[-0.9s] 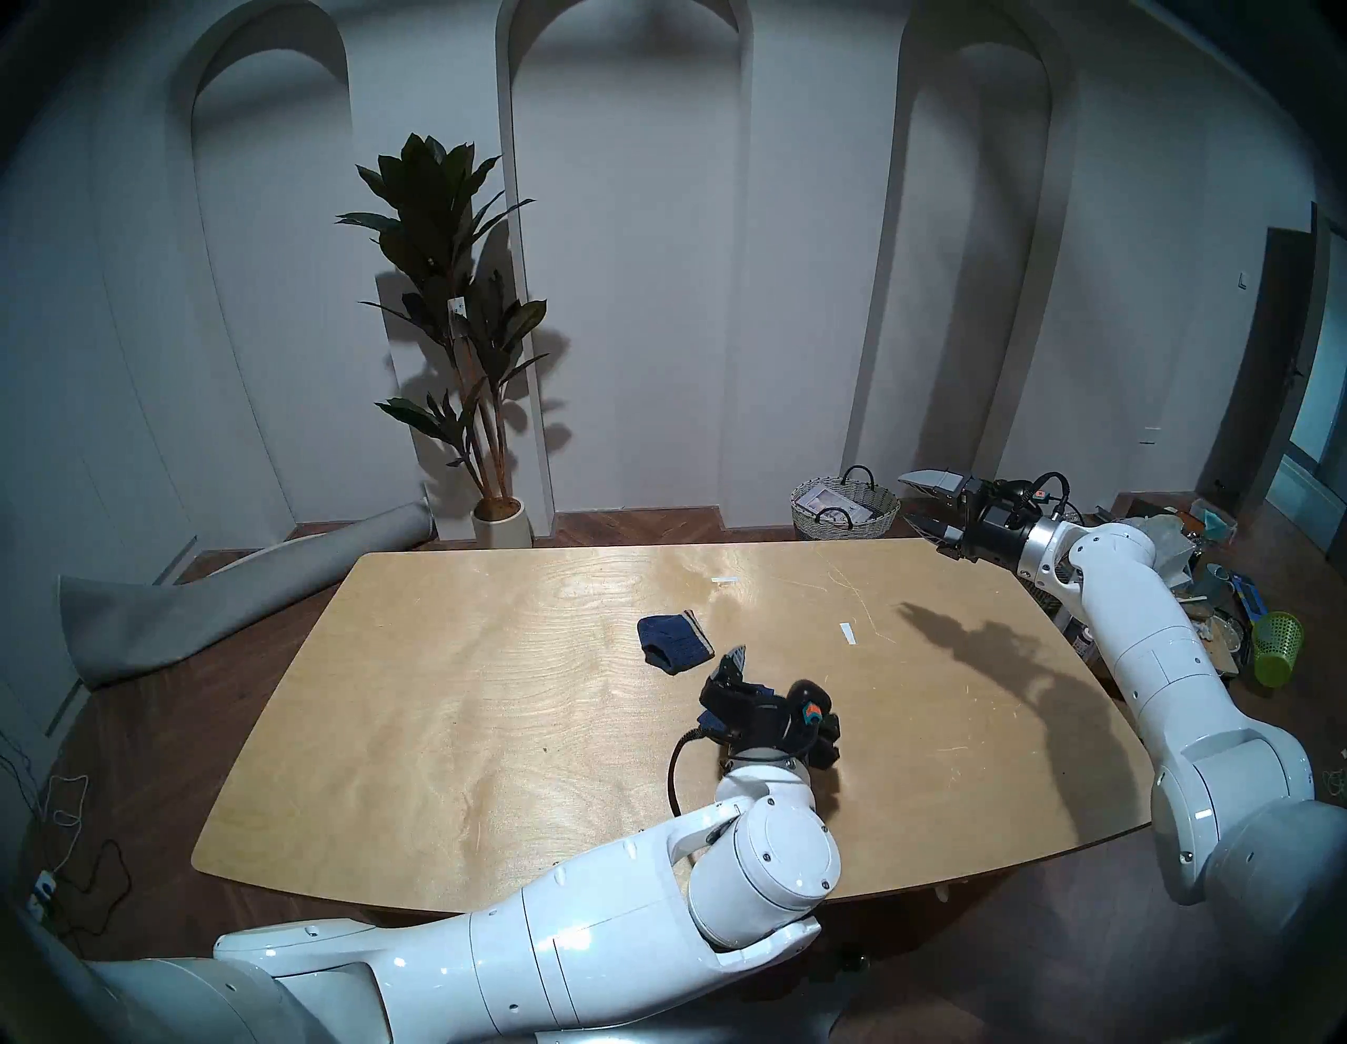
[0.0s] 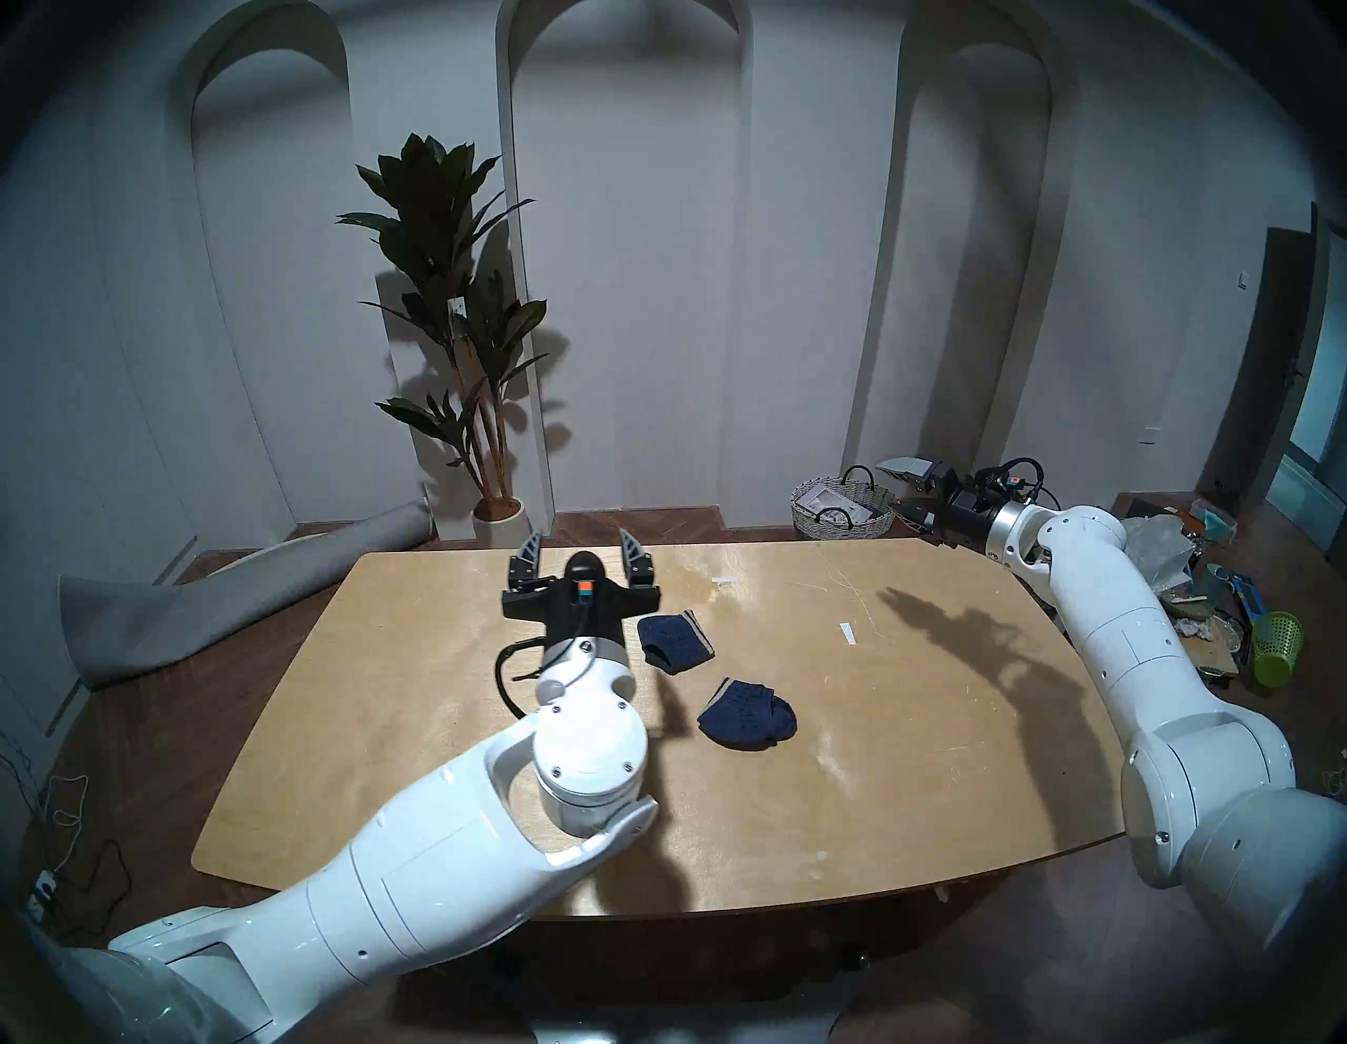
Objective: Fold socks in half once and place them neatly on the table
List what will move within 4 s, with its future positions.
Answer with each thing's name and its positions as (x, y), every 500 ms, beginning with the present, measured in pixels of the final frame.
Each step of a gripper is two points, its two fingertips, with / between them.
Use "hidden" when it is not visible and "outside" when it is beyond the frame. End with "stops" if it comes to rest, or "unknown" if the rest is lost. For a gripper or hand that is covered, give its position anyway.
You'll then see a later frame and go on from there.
robot's left gripper: (541, 532)/(614, 531) (441, 525)/(512, 521) (408, 542)/(475, 543) (411, 541)/(474, 547) (429, 539)/(487, 544) (435, 538)/(489, 539) (438, 532)/(492, 533) (445, 528)/(500, 529) (458, 526)/(513, 529)
robot's right gripper: (888, 500)/(878, 464) (869, 481)/(844, 457) (857, 504)/(826, 488) (876, 526)/(848, 501) (908, 529)/(880, 498) (892, 567)/(867, 527) (890, 539)/(848, 516) (879, 524)/(837, 507) (878, 520)/(838, 508)

